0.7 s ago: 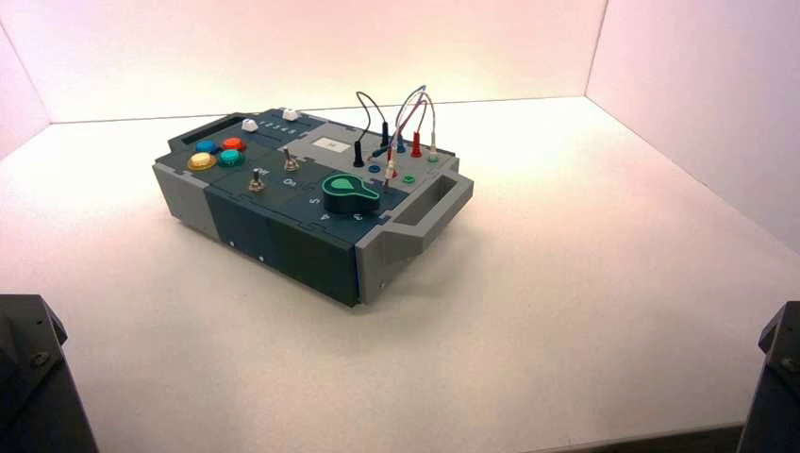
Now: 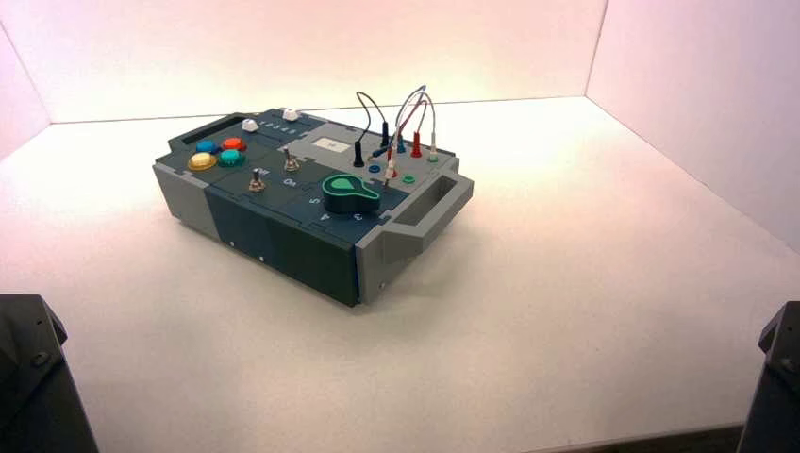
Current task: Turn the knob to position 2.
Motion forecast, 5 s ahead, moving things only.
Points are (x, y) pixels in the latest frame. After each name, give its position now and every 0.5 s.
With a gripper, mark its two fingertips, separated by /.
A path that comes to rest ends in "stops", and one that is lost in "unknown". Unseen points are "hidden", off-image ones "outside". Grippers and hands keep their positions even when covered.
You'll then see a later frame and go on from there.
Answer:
robot's left gripper: outside outside (300, 102)/(300, 102) (347, 177)/(347, 177) (362, 214)/(362, 214) (376, 216)/(376, 216) (379, 212)/(379, 212) (385, 200)/(385, 200) stops

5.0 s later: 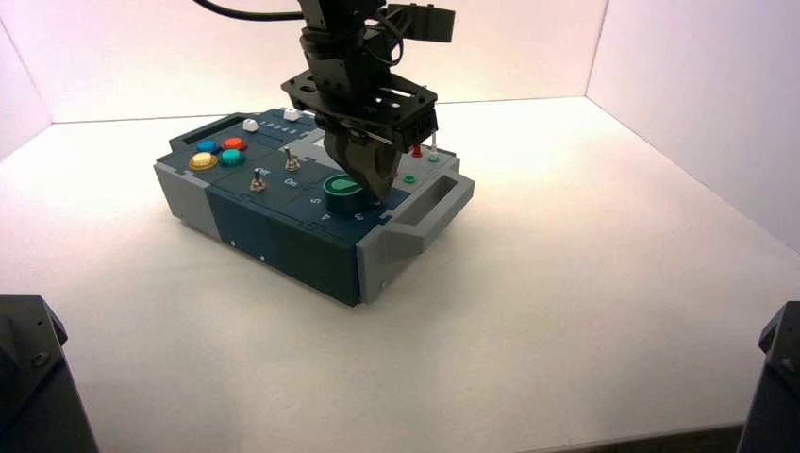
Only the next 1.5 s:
robot's left gripper: (384, 196)/(384, 196) (386, 193)/(386, 193) (391, 190)/(391, 190) (428, 132)/(428, 132)

